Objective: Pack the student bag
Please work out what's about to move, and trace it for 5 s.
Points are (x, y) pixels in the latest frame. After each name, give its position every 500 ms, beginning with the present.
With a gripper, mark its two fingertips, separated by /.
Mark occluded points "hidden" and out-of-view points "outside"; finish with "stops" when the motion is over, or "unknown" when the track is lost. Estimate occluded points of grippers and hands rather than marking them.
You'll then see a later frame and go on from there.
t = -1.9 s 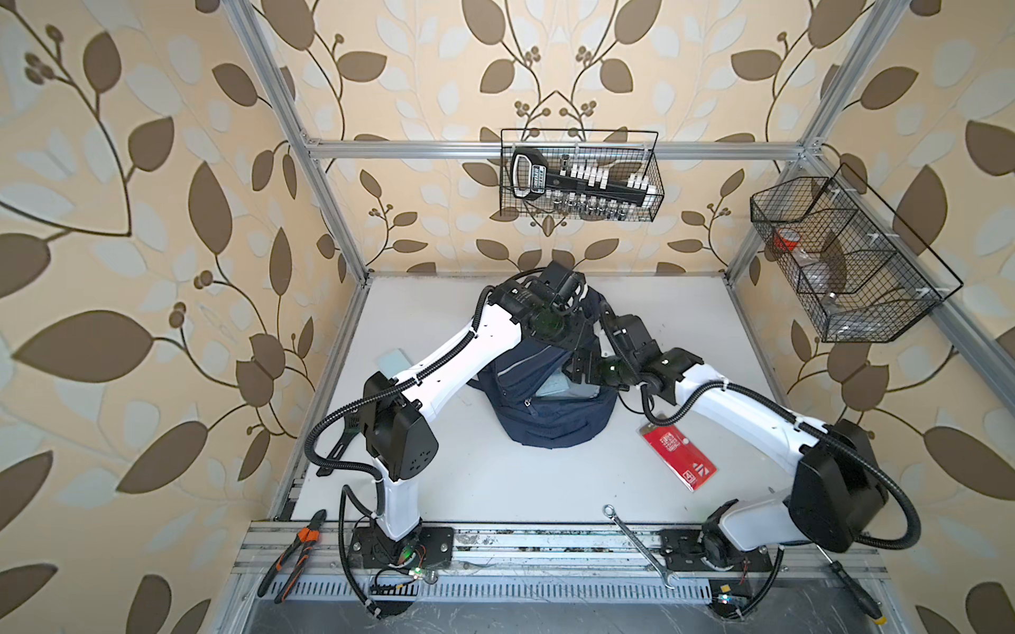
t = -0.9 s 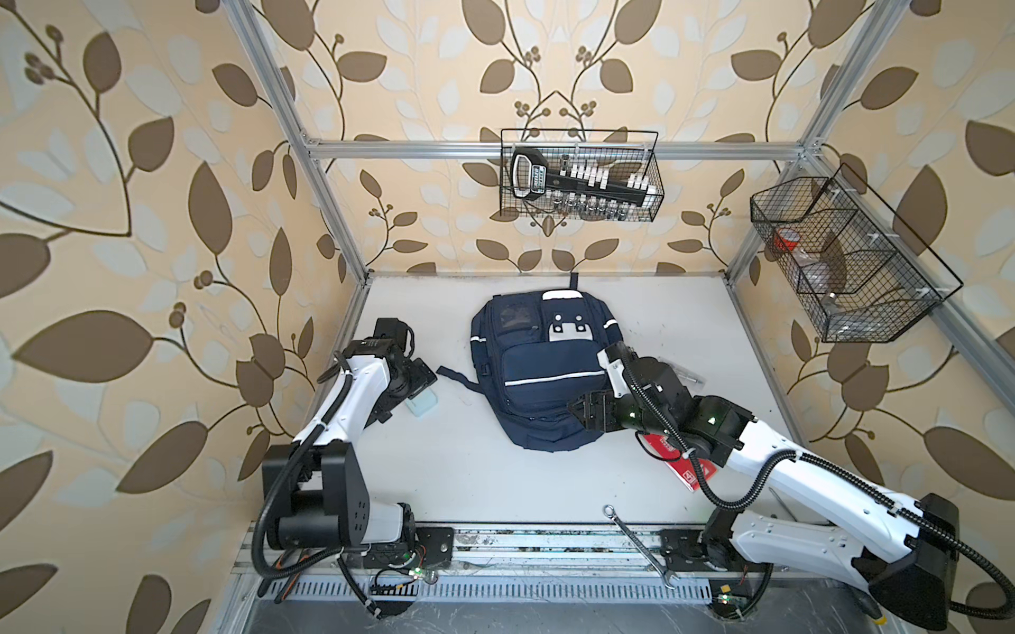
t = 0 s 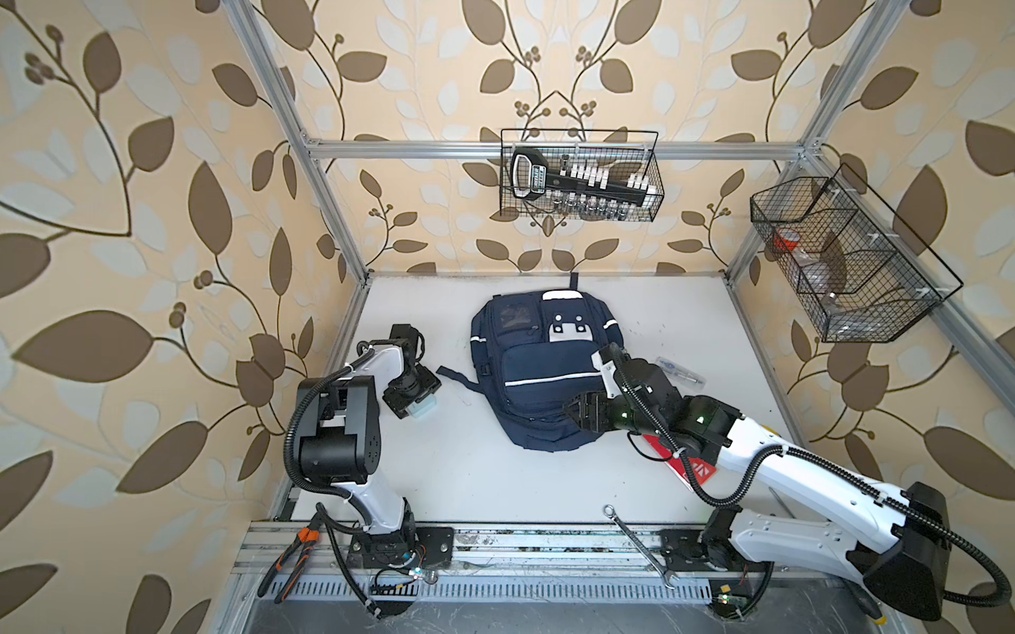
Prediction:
light blue pencil case: (408, 385) (460, 340) (508, 308) (526, 318) (573, 306) (661, 350) (660, 379) (659, 380) (653, 381) (624, 383) (593, 371)
robot's left gripper: (408, 413)/(432, 394) (425, 389)/(446, 374) (503, 347)/(525, 343) (515, 355)/(538, 353) (510, 344)/(545, 344) (548, 383)/(577, 403) (564, 378)/(587, 397) (566, 385)/(591, 405) (579, 377)/(580, 378) (572, 346)/(572, 347) (576, 346)/(577, 347)
robot's right gripper: (564, 407)/(590, 405) (566, 373)/(590, 376) (530, 272)/(554, 279) (522, 308)/(539, 310) (547, 308)/(556, 310) (657, 346)/(664, 351) (654, 374)/(662, 380) (653, 374)/(660, 380) (652, 377)/(659, 382) (618, 378)/(623, 383) (574, 360)/(579, 365)

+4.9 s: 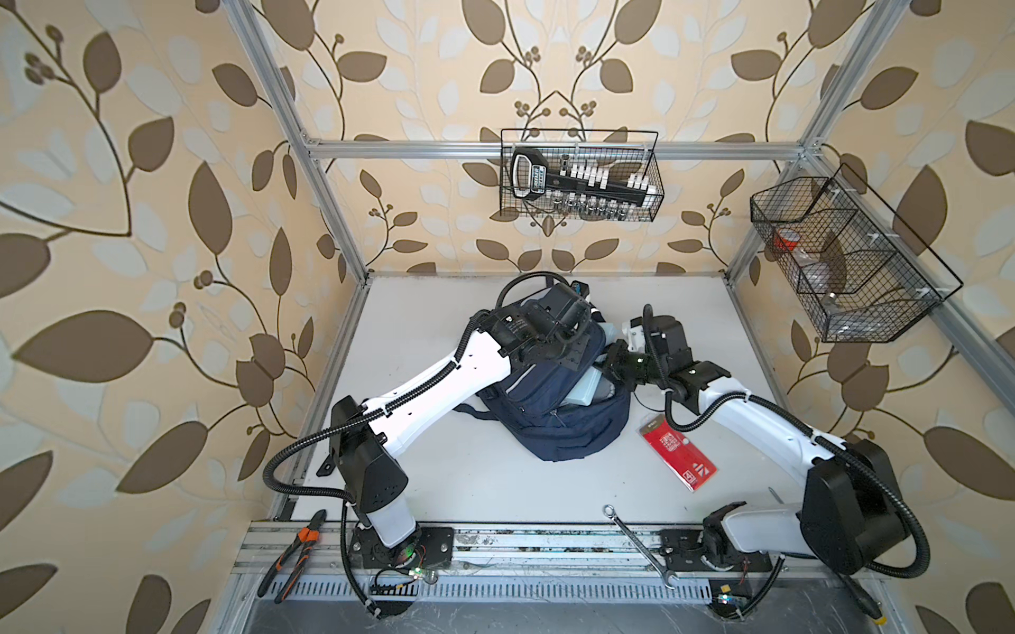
robot's left gripper: (575, 347)/(576, 347) (571, 344)/(571, 344) (576, 350)/(576, 350) (531, 369)/(557, 370) (497, 427)/(520, 421) (504, 422)/(525, 415) (509, 421)/(530, 413) (533, 439)/(552, 428) stops
robot's right gripper: (586, 359)/(591, 365) (571, 353)/(589, 371) (618, 380)/(638, 392) (585, 435)/(604, 434) (567, 452)/(585, 449) (568, 450)/(579, 447) (574, 444)/(576, 444) (560, 431)/(570, 429) (560, 456)/(578, 452) (572, 446)/(580, 444) (569, 429)/(570, 429)

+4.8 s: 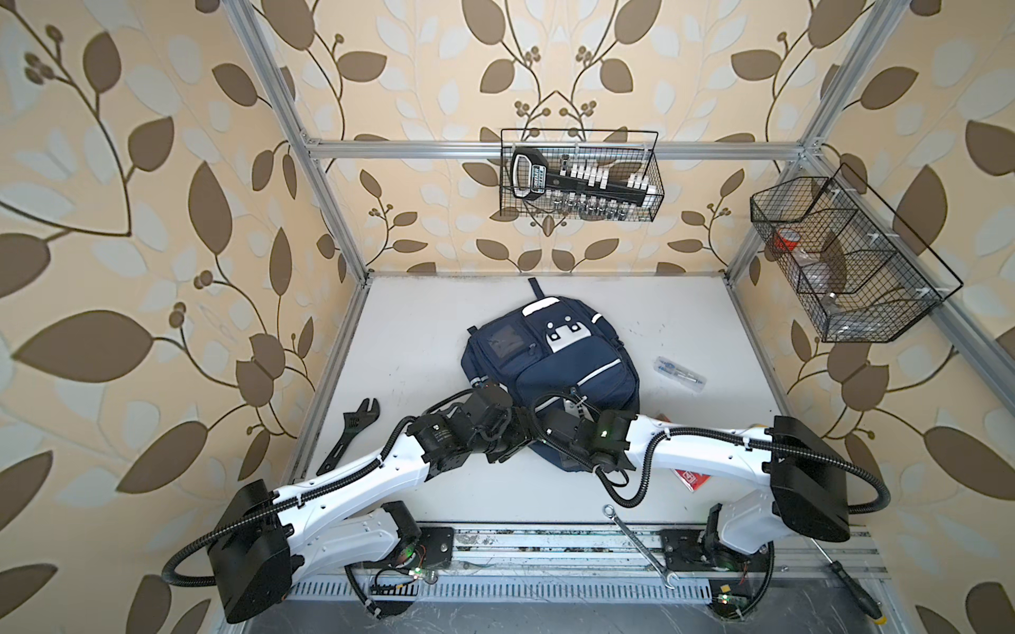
robot's left gripper: (527, 441)/(545, 429) (532, 438)/(551, 424) (536, 434)/(555, 420) (535, 433)/(554, 419) (535, 433)/(554, 419) (538, 429)/(556, 412) (542, 409)/(552, 392) (543, 395)/(543, 394) stops
robot's right gripper: (577, 440)/(578, 440) (563, 418)/(564, 418) (576, 421)/(598, 424) (579, 422)/(599, 430) (570, 416)/(587, 427) (558, 392)/(560, 393) (560, 386)/(562, 387) (561, 387)/(576, 395) (557, 426)/(573, 426) (549, 417)/(564, 416) (556, 410)/(559, 410)

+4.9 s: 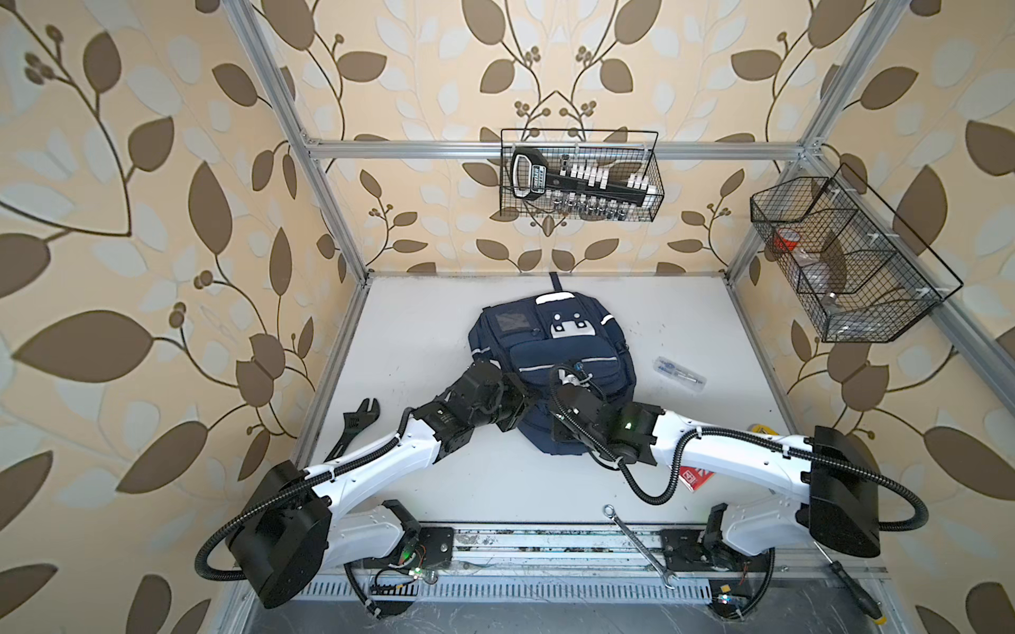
navy blue backpack: (553, 371) (551, 372) (536, 373) (527, 376) stops
robot's left gripper: (538, 393)/(538, 392) (537, 394)/(538, 393) (509, 393)/(509, 392) (472, 390)/(484, 370) (516, 415)/(531, 395) (518, 417)/(533, 396) (527, 415)/(531, 409) (529, 406)/(530, 405) (525, 404)/(526, 403) (522, 407)/(523, 406) (514, 419)/(529, 402)
robot's right gripper: (556, 410)/(559, 410) (556, 411)/(558, 410) (579, 414)/(581, 413) (568, 416)/(570, 415) (555, 424)/(556, 424) (554, 424)/(556, 423) (553, 430)/(554, 429) (578, 413)/(579, 413) (592, 389)/(593, 388) (592, 378)/(596, 377) (584, 389)/(606, 383)

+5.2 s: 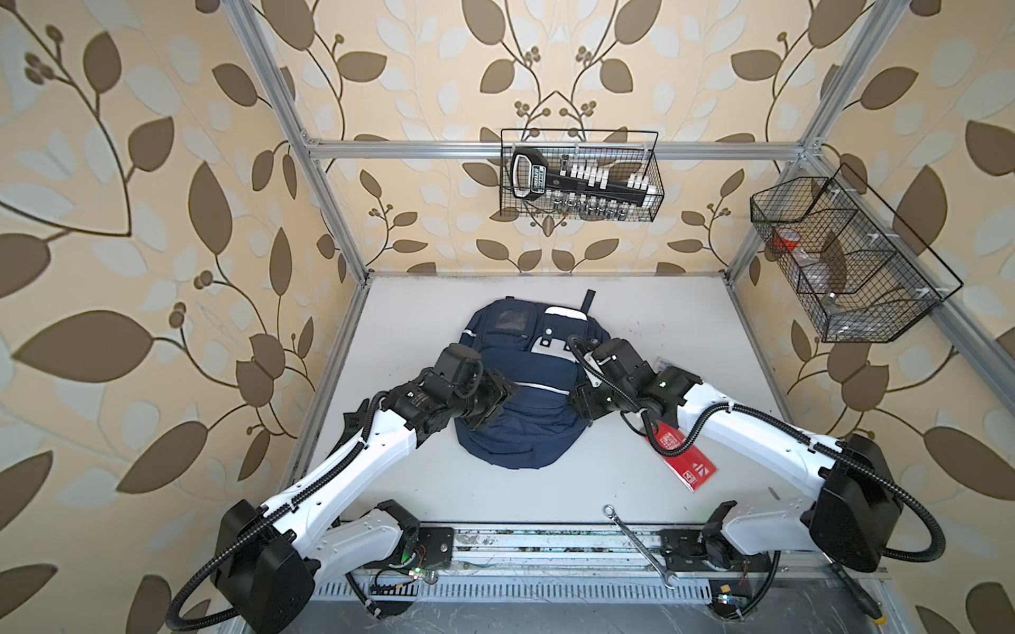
robot's left gripper: (504, 408)/(520, 389) (508, 412)/(524, 393) (509, 415)/(525, 396) (515, 394)/(516, 392) (510, 373)/(511, 372) (511, 374)/(512, 373) (512, 374)/(513, 372) (512, 374)/(513, 373) (512, 379)/(513, 378) (487, 376)/(500, 356) (471, 370)/(479, 354)
robot's right gripper: (568, 402)/(590, 393) (551, 399)/(567, 396) (545, 382)/(546, 382) (559, 379)/(578, 380) (553, 385)/(567, 378) (550, 379)/(559, 373) (549, 386)/(556, 381) (553, 394)/(554, 393) (541, 414)/(542, 413) (531, 406)/(532, 406) (539, 408)/(540, 407)

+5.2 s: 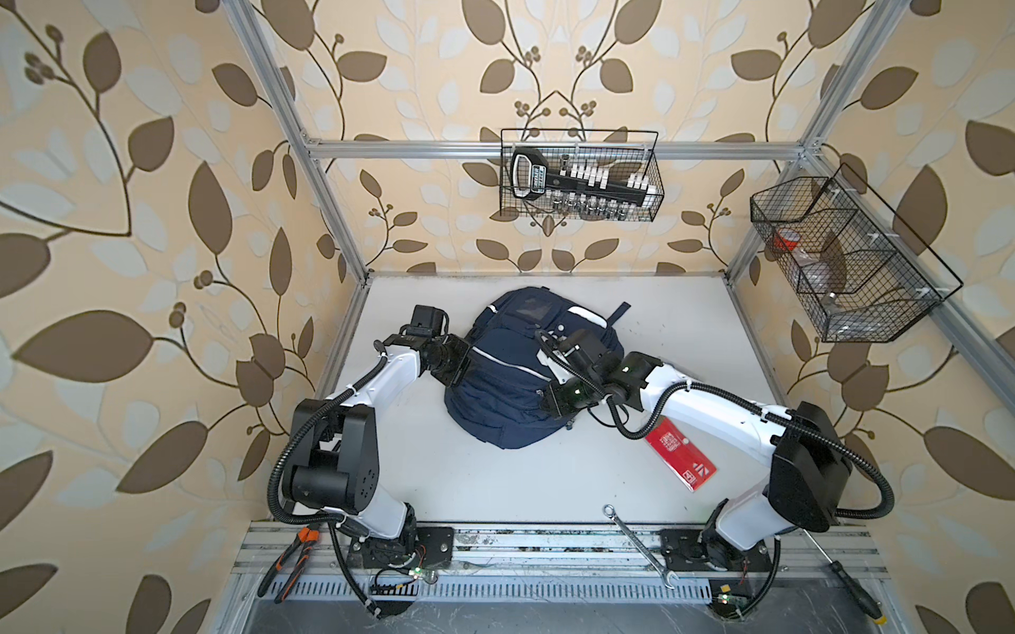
robot's left gripper: (478, 366)/(478, 365) (477, 356)/(477, 355) (475, 359)/(475, 358) (494, 363)/(495, 362) (473, 376)/(484, 357) (496, 366)/(502, 356) (500, 364)/(502, 361) (496, 358)/(497, 356) (491, 368)/(492, 366) (490, 360)/(499, 346) (489, 360)/(502, 345)
robot's right gripper: (541, 407)/(542, 406) (531, 410)/(532, 410) (503, 393)/(504, 393) (534, 374)/(535, 374) (558, 379)/(559, 379) (555, 385)/(556, 385) (544, 391)/(545, 390) (493, 386)/(494, 386) (491, 400)/(509, 394) (632, 375)/(668, 384) (674, 410)/(704, 433)

